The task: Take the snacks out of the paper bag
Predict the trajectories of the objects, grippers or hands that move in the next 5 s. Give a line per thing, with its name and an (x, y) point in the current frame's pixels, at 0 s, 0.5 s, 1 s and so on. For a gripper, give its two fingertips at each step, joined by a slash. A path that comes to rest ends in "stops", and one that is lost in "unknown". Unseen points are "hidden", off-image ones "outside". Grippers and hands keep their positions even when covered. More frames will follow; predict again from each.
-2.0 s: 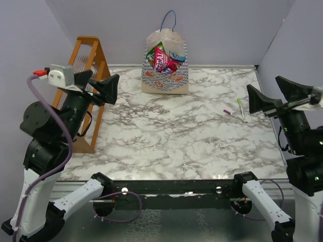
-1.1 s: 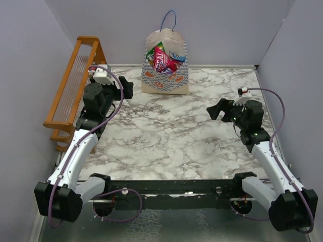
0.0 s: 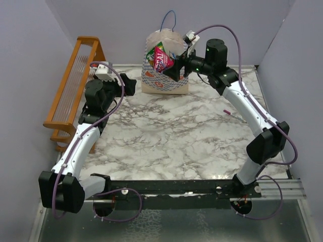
blue checkered paper bag: (165, 65) (165, 65) (165, 65) (164, 79) (166, 92) (170, 100) (171, 101) (171, 101) (171, 101) (168, 98) (164, 100)
large red chip bag: (165, 62) (165, 62) (165, 63) (167, 81) (171, 92) (176, 99) (176, 100) (176, 100) (176, 100) (173, 98) (169, 99)
blue M&M's packet: (177, 57) hidden hidden (174, 73) (174, 80) (174, 85) (174, 86) (174, 86) (174, 86) (173, 83) (170, 82)
pink and purple candy pouch: (167, 72) hidden hidden (170, 96) (176, 105) (183, 110) (184, 111) (184, 111) (184, 111) (180, 111) (175, 115)
yellow-green snack packet: (155, 53) (155, 53) (157, 53) (156, 66) (155, 77) (155, 85) (155, 86) (155, 86) (156, 86) (155, 83) (154, 84)
robot's left gripper: (118, 79)/(135, 79) (120, 80)/(137, 81) (121, 81)/(136, 81) (120, 80)/(135, 80) (128, 66)/(144, 67) (151, 58)/(164, 57) (145, 58)/(159, 57) (147, 48)/(156, 48) (159, 49)/(159, 49) (155, 44)/(155, 44) (153, 49)/(153, 49)
robot's right gripper: (163, 72)/(172, 62) (154, 71)/(156, 69) (154, 81)/(154, 81) (174, 105)/(174, 105) (195, 119)/(195, 119) (210, 119)/(210, 118) (212, 118)/(212, 118) (214, 116)/(214, 116) (215, 116)/(217, 115) (204, 114)/(209, 111) (188, 120)/(192, 118)

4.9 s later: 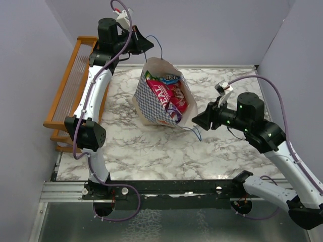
blue checkered paper bag: (164, 96) (164, 110) (166, 111) (166, 111) (166, 111) (166, 111) (166, 115) (161, 121) (153, 122) (148, 122) (148, 122)
large red chip bag: (168, 96) (171, 107) (169, 108) (167, 108) (167, 107) (171, 109) (168, 110) (163, 110) (157, 111) (159, 108) (190, 100)
blue M&M's packet: (170, 80) (173, 87) (174, 87) (173, 89) hidden (172, 87) (171, 89) hidden hidden hidden (161, 111)
pink and purple candy pouch: (174, 112) (177, 122) (177, 124) (177, 124) (178, 122) (179, 122) (171, 131) (165, 137) (159, 137) (158, 134) (157, 132)
yellow-green snack packet: (152, 81) (158, 94) (157, 98) (157, 98) (157, 98) (157, 101) (155, 103) (145, 106) (137, 109) (136, 111) (137, 112)
robot's left gripper: (152, 43)/(152, 43) (166, 67)/(166, 67) (164, 75)/(164, 75) (165, 76)/(165, 76) (165, 79)/(165, 79) (162, 79)/(162, 79) (158, 76)/(158, 76) (148, 74)/(148, 74) (130, 72)/(130, 72) (133, 76)/(133, 76) (136, 78)/(136, 78)
robot's right gripper: (192, 118)/(197, 115) (182, 124)/(186, 122) (176, 121)/(184, 116) (164, 117)/(176, 108) (161, 106)/(167, 103) (168, 103)/(168, 103) (167, 101)/(167, 101) (166, 99)/(166, 99) (159, 101)/(159, 101) (152, 99)/(152, 99) (198, 86)/(198, 86)

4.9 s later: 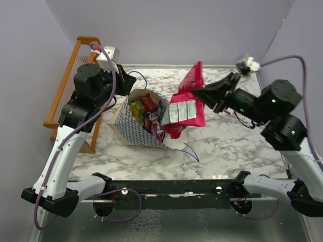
large red chip bag: (186, 102) (206, 90) (208, 91) stops
robot's left gripper: (136, 77)/(136, 77) (137, 78)/(137, 78) (140, 79)/(140, 79) (140, 79)/(140, 79) (143, 81)/(143, 81) (144, 83)/(144, 83) (146, 84)/(146, 84) stops
robot's right gripper: (192, 87)/(192, 87) (208, 78)/(208, 78) (212, 72)/(212, 72) (213, 74)/(213, 74) (192, 83)/(199, 80) (192, 94)/(205, 92) (178, 128)/(186, 124) (167, 125)/(176, 124) (163, 118)/(171, 120) (164, 114)/(169, 116) (164, 109)/(164, 109)

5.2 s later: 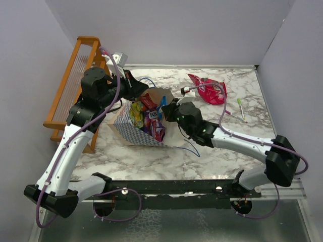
blue M&M's packet: (162, 107) (204, 95) (234, 89) hidden (216, 122) (210, 118) stops
yellow-green snack packet: (136, 114) (136, 114) (136, 115) (137, 115) (140, 117) (141, 120) (142, 121) stops
small red-orange snack packet: (148, 102) (148, 102) (148, 102) (149, 103) (150, 105) (151, 107) stops
robot's left gripper: (148, 85)/(148, 85) (148, 86)/(148, 86) (148, 87)/(148, 87) (150, 87)/(150, 87) (154, 91)/(154, 91) (157, 96)/(157, 96) stops
robot's right gripper: (163, 107)/(163, 107) (184, 103)/(184, 103) (231, 93)/(231, 93) (221, 104)/(221, 104) (209, 114)/(210, 114) (198, 114)/(206, 112) (190, 115)/(203, 109) (165, 140)/(170, 132) (160, 136)/(168, 130) (155, 132)/(165, 127) (159, 125)/(161, 124)

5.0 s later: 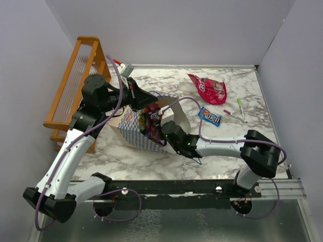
pink and purple candy pouch: (159, 135) (161, 131) (163, 130) (182, 118) (208, 125) hidden (222, 148) (216, 144) (214, 140) stops
purple Fox's candy pouch: (153, 122) (156, 124) (159, 125) (162, 126) stops
robot's right gripper: (159, 125)/(161, 124) (160, 120)/(161, 120) (163, 121)/(163, 121) (185, 110)/(185, 109) (226, 111)/(227, 111) (221, 132)/(221, 132) (224, 136)/(224, 136) (212, 132)/(215, 132) (200, 123)/(214, 123) (175, 138)/(184, 131) (168, 132)/(180, 124)

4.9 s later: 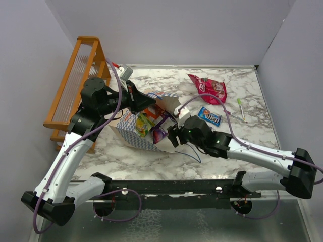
purple Fox's candy pouch: (164, 127) (164, 127) (163, 129) (161, 128) (163, 126) (169, 121) (200, 114) (217, 114) (236, 119) (236, 130) (236, 134)
small red-orange snack packet: (153, 111) (153, 112) (153, 113) (153, 113) (153, 112) (153, 114) (154, 116) (154, 116) stops
robot's left gripper: (156, 100)/(156, 100) (156, 100)/(156, 100) (156, 101)/(156, 101) (156, 101)/(156, 101) (156, 101)/(156, 101) (156, 101)/(156, 101) (155, 102)/(155, 102) (155, 102)/(155, 102) (155, 101)/(155, 101) (156, 102)/(156, 102) (160, 111)/(160, 111)
robot's right gripper: (168, 135)/(179, 127) (164, 128)/(179, 118) (163, 126)/(177, 118) (165, 124)/(166, 123) (166, 120)/(166, 120) (176, 116)/(176, 116) (208, 111)/(208, 111) (234, 106)/(234, 106) (243, 116)/(243, 116) (249, 133)/(251, 135) (239, 114)/(251, 124)

